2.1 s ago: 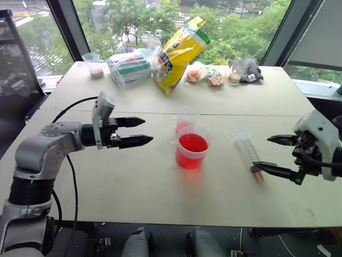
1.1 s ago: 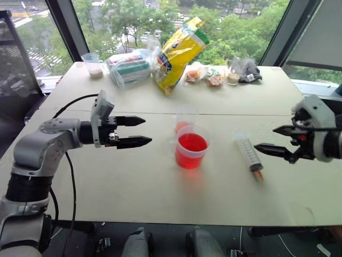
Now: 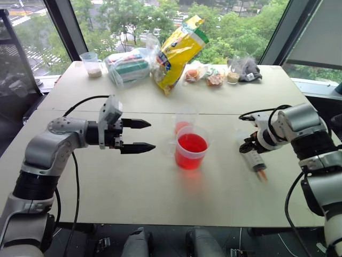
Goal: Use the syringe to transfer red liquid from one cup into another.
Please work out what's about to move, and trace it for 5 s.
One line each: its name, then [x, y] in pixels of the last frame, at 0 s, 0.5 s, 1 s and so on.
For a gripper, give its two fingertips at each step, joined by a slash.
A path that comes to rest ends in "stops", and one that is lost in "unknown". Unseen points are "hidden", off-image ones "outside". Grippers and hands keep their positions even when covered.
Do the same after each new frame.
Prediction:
clear syringe with orange tip: [251, 152] [250, 141] [230, 54] [204, 104] [194, 122] [195, 122] [196, 123] [195, 124] [197, 120] stops
left gripper: [151, 125]/[156, 146] [152, 125]/[157, 147] [155, 118]/[159, 139] [163, 108]/[166, 129] [175, 87]/[177, 110] [188, 97]/[186, 122] [202, 101]/[203, 125] [204, 106]/[205, 109] [207, 100]/[208, 103] [207, 98]/[207, 100] [206, 95]/[206, 98]
right gripper: [244, 140]/[239, 150] [244, 130]/[238, 139] [235, 52]/[212, 60] [209, 102]/[190, 109] [199, 118]/[183, 125] [200, 118]/[184, 125] [201, 118]/[186, 127] [200, 120]/[184, 128] stops

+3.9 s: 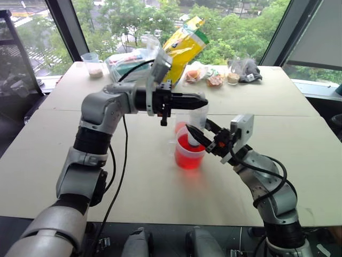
clear syringe with orange tip: [197, 120] [197, 119] [196, 118] [196, 118] [197, 118] [196, 116] [198, 103] [202, 56] [192, 71] [187, 83] [187, 86]
left gripper: [207, 101]/[208, 103] [207, 98]/[208, 101] [206, 96]/[207, 98] [206, 95]/[207, 97] [204, 95]/[205, 99] [191, 95]/[194, 108] [166, 99]/[170, 116] [155, 109]/[161, 126] [152, 109]/[158, 126] [169, 61]/[181, 75] [184, 57]/[198, 69]
right gripper: [202, 117]/[185, 124] [201, 117]/[185, 125] [200, 118]/[184, 125] [200, 119]/[184, 126] [201, 119]/[184, 126] [200, 116]/[184, 124] [202, 103]/[185, 111] [206, 58]/[186, 66] [196, 72]/[181, 78] [190, 83]/[177, 88] [190, 86]/[177, 92]

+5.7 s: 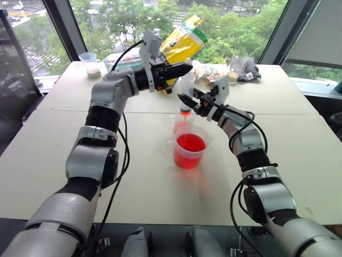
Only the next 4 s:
clear syringe with orange tip: [187, 89] [188, 90] [188, 95] [186, 95] [192, 93] [220, 81] [248, 99] [249, 135] [249, 149]
left gripper: [191, 65]/[193, 67] [191, 67]/[192, 70] [191, 73]/[193, 75] [187, 72]/[191, 75] [172, 73]/[183, 83] [159, 97]/[168, 109] [153, 116]/[160, 131] [154, 123]/[160, 142] [154, 126]/[160, 146]
right gripper: [190, 88]/[177, 95] [191, 89]/[178, 95] [192, 90]/[179, 97] [190, 90]/[177, 96] [195, 88]/[183, 94] [218, 78]/[210, 83] [242, 98]/[237, 102] [240, 128]/[234, 132] [239, 139]/[234, 143]

